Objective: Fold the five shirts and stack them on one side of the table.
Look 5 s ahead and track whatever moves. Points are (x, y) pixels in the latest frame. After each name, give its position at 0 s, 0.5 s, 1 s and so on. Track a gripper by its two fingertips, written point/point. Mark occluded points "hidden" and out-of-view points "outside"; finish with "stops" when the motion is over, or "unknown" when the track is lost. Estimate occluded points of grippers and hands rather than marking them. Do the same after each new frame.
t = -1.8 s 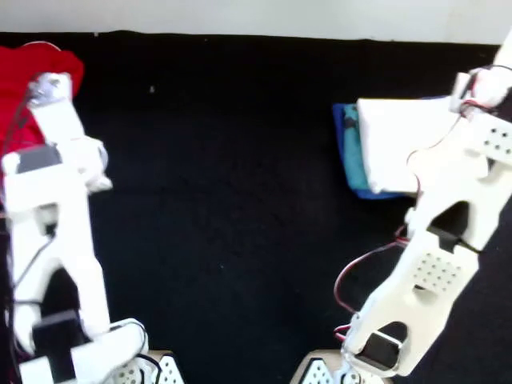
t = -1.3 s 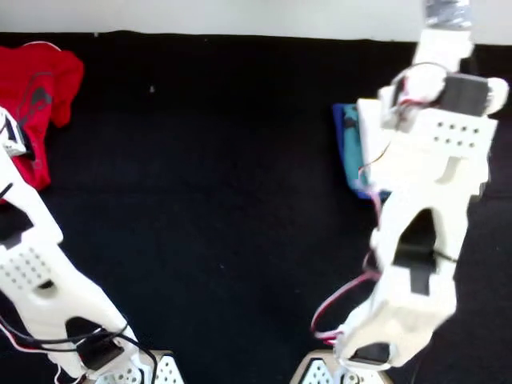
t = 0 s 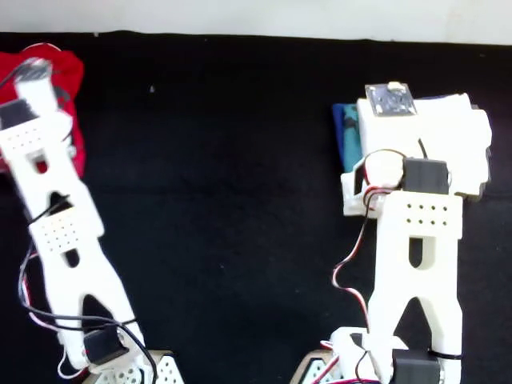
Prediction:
red printed T-shirt: (36, 112) (78, 132) (189, 152) (207, 161) (201, 178) (166, 182) (156, 182) (155, 178) (153, 173) (182, 156) (191, 155)
left gripper: (64, 155)/(57, 158) (121, 132)/(113, 133) (192, 131)/(184, 130) (180, 137)/(172, 136) (137, 155)/(129, 155) (82, 163)/(74, 165) (79, 170)/(49, 178) (77, 178)/(41, 187) (73, 187)/(34, 195) (117, 183)/(77, 187) (186, 188)/(148, 183)
right gripper: (374, 183)/(394, 184) (374, 182)/(394, 182) (374, 182)/(394, 182) (372, 183)/(393, 184) (371, 181)/(392, 181) (309, 184)/(333, 178) (231, 188)/(257, 173) (213, 177)/(231, 166) (210, 162)/(218, 158) (252, 119)/(260, 116) (278, 108)/(285, 107)

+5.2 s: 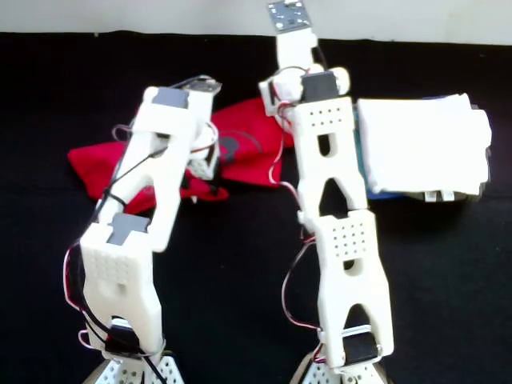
red printed T-shirt: (192, 154) (192, 154) (193, 152) (178, 158) (156, 168) (158, 168) (166, 160) (169, 157) (166, 160) (158, 166) (150, 176)
left gripper: (215, 192)/(179, 182) (214, 194)/(206, 191) (185, 192)/(178, 190) (121, 183)/(114, 184) (71, 183)/(64, 186) (71, 183)/(64, 186) (71, 183)/(64, 186) (71, 183)/(64, 186) (68, 184)/(61, 186) (56, 192)/(48, 195) (47, 218)/(40, 220)
right gripper: (288, 107)/(295, 106) (294, 113)/(301, 111) (292, 106)/(312, 103) (263, 141)/(288, 132) (218, 198)/(243, 182) (236, 194)/(258, 181) (259, 154)/(278, 146) (267, 131)/(290, 125) (256, 148)/(275, 142) (239, 164)/(247, 161) (225, 158)/(236, 152)

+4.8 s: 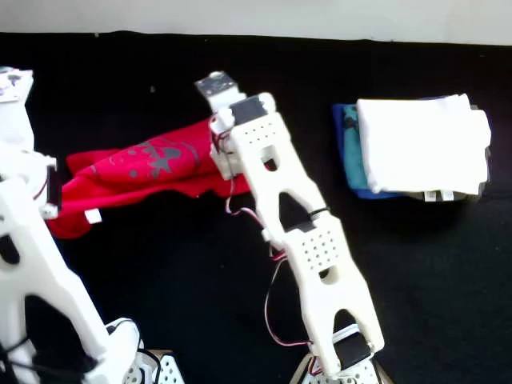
red printed T-shirt: (152, 172) (148, 181) (147, 183) (147, 183) (147, 183) (147, 183) (149, 182) (152, 179) (158, 174) (175, 177) (194, 202)
left gripper: (50, 208)/(42, 210) (44, 233)/(37, 235) (46, 235)/(39, 238) (46, 235)/(39, 238) (46, 235)/(39, 238) (46, 235)/(39, 238) (46, 235)/(39, 238) (46, 235)/(39, 238) (53, 232)/(46, 234) (86, 237)/(79, 238) (121, 266)/(114, 266)
right gripper: (233, 170)/(241, 166) (214, 140)/(229, 132) (208, 177)/(229, 165) (208, 186)/(229, 174) (206, 169)/(223, 158) (212, 167)/(222, 161) (220, 158)/(227, 154) (229, 145)/(236, 141) (241, 128)/(248, 125) (276, 138)/(284, 136) (322, 196)/(329, 194)

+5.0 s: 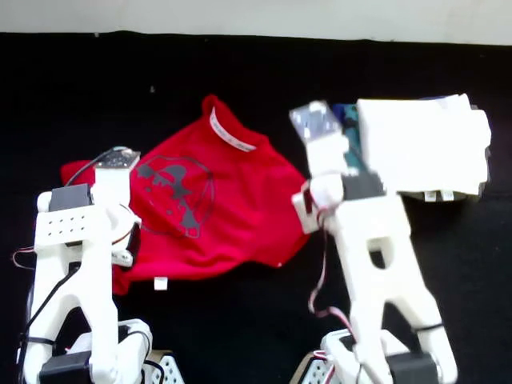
red printed T-shirt: (194, 202) (209, 175) (224, 152) (240, 154) (232, 189) (231, 200) (234, 202) (230, 191) (225, 184) stops
left gripper: (121, 266)/(114, 266) (101, 208)/(93, 208) (85, 162)/(77, 162) (107, 164)/(99, 163) (155, 226)/(148, 224) (170, 235)/(137, 231) (170, 234)/(132, 227) (164, 199)/(139, 195) (156, 169)/(129, 169) (158, 206)/(123, 201) (161, 248)/(131, 240)
right gripper: (322, 196)/(329, 194) (354, 135)/(362, 133) (380, 84)/(389, 83) (381, 89)/(390, 89) (363, 157)/(371, 157) (359, 180)/(367, 179) (366, 187)/(374, 186) (366, 192)/(374, 191) (362, 191)/(370, 191) stops

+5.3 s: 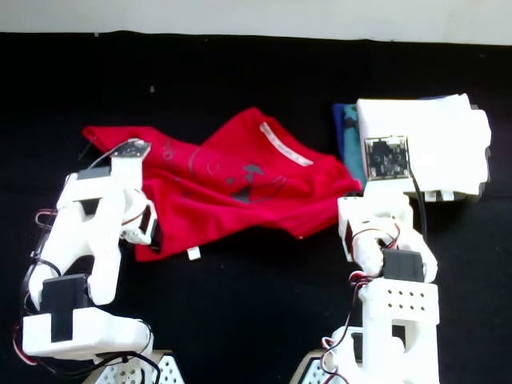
red printed T-shirt: (225, 184) (226, 183) (228, 175) (235, 152) (239, 146) (242, 145) (242, 141) (237, 134) (249, 145) (255, 148) (244, 157)
left gripper: (157, 252)/(135, 246) (159, 248)/(150, 245) (153, 224)/(146, 222) (117, 155)/(109, 155) (97, 134)/(89, 133) (82, 127)/(73, 126) (65, 119)/(54, 119) (43, 112)/(29, 112) (31, 116)/(11, 119) (43, 145)/(22, 150) (57, 138)/(40, 142)
right gripper: (362, 190)/(370, 190) (362, 190)/(370, 190) (365, 176)/(373, 176) (371, 112)/(380, 111) (394, 69)/(405, 70) (421, 34)/(435, 37) (444, 10)/(460, 13) (459, 2)/(478, 2) (500, 4)/(505, 6) (502, 20)/(510, 22) (448, 15)/(459, 17)

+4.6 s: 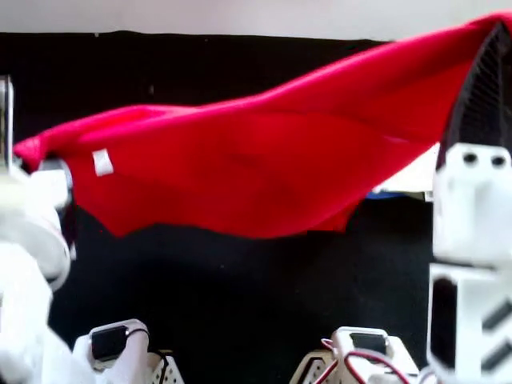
red printed T-shirt: (256, 148) (241, 159) (225, 170) (217, 171) (217, 186) (219, 196) (221, 202) (223, 208) (222, 211) (219, 213) (219, 215)
left gripper: (46, 152)/(26, 158) (59, 135)/(44, 138) (72, 117)/(62, 119) (82, 112)/(74, 113) (100, 144)/(92, 145) (103, 181)/(95, 182) (102, 217)/(94, 217) (104, 244)/(97, 243) (104, 252)/(97, 251) (100, 256)/(92, 254) (113, 259)/(91, 257)
right gripper: (500, 23)/(510, 26) (435, 13)/(446, 15) (371, 3)/(382, 5) (336, 24)/(345, 24) (321, 74)/(330, 73) (322, 122)/(330, 121) (326, 168)/(334, 166) (330, 206)/(338, 204) (332, 228)/(340, 225) (330, 246)/(339, 244) (328, 259)/(343, 255)

